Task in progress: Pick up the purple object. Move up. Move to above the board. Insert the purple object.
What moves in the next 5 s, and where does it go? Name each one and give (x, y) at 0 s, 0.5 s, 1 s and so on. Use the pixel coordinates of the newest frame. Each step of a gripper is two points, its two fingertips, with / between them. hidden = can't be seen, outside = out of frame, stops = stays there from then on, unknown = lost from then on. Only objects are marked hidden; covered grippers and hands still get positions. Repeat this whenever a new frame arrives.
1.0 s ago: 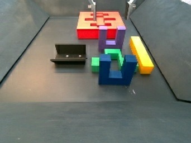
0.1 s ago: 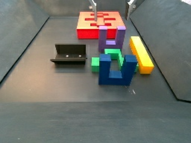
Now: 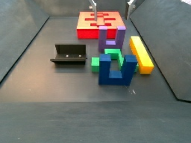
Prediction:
purple U-shaped block: (111, 40) (111, 40) (111, 40) (111, 40) (111, 40) (111, 40) (111, 40) (110, 38) (110, 37) (111, 37) (112, 27)
gripper: (96, 19)/(124, 19) (87, 16)/(113, 16) (83, 18)/(106, 19) (86, 22)/(108, 23) (88, 27)/(109, 27) (90, 30)/(110, 31) (91, 33)/(111, 33) (95, 31)/(104, 31) (96, 31)/(105, 31) (97, 31)/(106, 31) (98, 20)/(107, 20)

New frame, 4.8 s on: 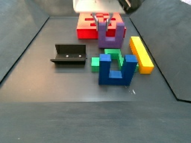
purple U-shaped block: (111, 36) (113, 14) hidden hidden hidden hidden hidden (95, 1) (99, 2) (99, 4) (100, 5)
gripper: (97, 27)/(106, 27) (98, 3)/(108, 3) outside outside outside outside outside outside outside outside outside

